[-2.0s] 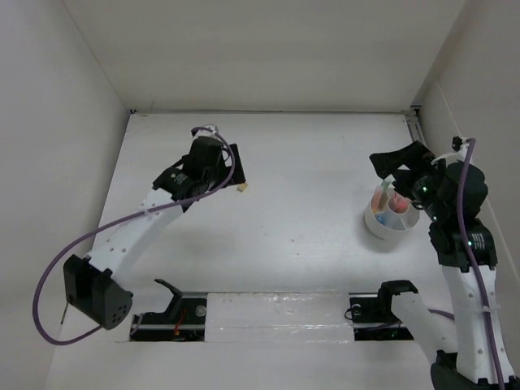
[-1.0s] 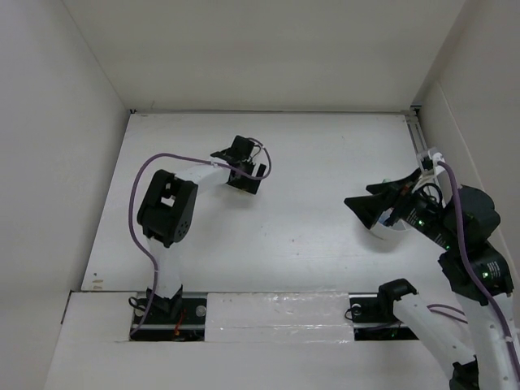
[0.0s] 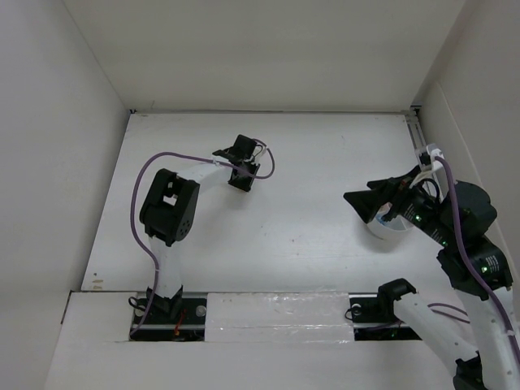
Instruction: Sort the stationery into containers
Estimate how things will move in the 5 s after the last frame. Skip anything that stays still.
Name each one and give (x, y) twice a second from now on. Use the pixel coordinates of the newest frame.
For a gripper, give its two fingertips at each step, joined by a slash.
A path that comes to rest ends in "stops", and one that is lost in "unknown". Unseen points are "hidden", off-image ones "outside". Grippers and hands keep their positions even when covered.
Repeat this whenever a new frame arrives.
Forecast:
small yellow eraser: hidden hidden (318, 197) (323, 208) (322, 203) (322, 206) hidden hidden hidden (340, 200) hidden
robot's left gripper: (242, 187)/(246, 189) (254, 185)/(257, 186) (315, 198)/(317, 202) (320, 208)/(323, 213) (320, 203)/(323, 209) (321, 207)/(324, 212) (318, 211)/(320, 216) (317, 206)/(319, 211) (315, 205)/(318, 210) (305, 184)/(322, 208) (261, 177)/(295, 188)
robot's right gripper: (345, 193)/(366, 183) (349, 183)/(372, 180) (348, 172)/(365, 172) (339, 197)/(351, 195) (329, 206)/(336, 203) (326, 204)/(332, 200) (310, 208)/(314, 206) (313, 204)/(319, 202) (314, 203)/(316, 203) (323, 201)/(325, 201) (384, 188)/(387, 190)

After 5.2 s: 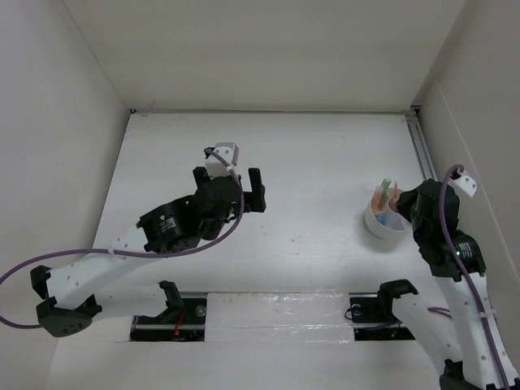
robot's left gripper: (228, 185)/(263, 187) (224, 206)/(258, 209) (231, 208)/(263, 215) (232, 208)/(265, 216) (235, 209)/(267, 217) (236, 209)/(268, 218) (238, 209)/(269, 220) (239, 209)/(270, 219) (228, 205)/(261, 211) (168, 192)/(201, 180) (128, 203)/(153, 189)
robot's right gripper: (403, 193)/(406, 196) (412, 208)/(414, 212) (419, 212)/(420, 216) (421, 213)/(423, 216) (418, 212)/(420, 215) (415, 210)/(417, 213) (415, 207)/(418, 212) (412, 205)/(415, 211) (401, 184)/(419, 207) (417, 173)/(445, 189) (411, 222)/(441, 220)

